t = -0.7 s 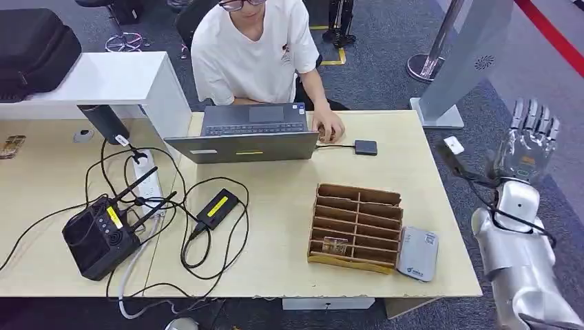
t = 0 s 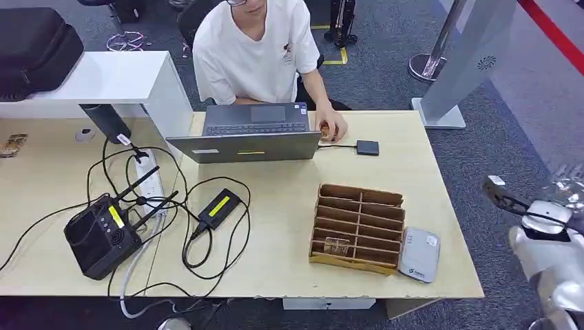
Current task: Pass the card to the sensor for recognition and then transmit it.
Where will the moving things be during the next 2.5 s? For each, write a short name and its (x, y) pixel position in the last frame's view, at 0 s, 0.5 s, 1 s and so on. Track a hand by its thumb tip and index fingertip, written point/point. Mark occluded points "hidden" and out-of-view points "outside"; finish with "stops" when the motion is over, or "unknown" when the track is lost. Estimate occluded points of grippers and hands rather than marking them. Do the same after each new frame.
human hand: (318, 130)/(329, 139) (316, 130)/(329, 139) (317, 130)/(329, 139) (270, 106)/(282, 113) (261, 103)/(272, 113) (261, 103)/(270, 112)

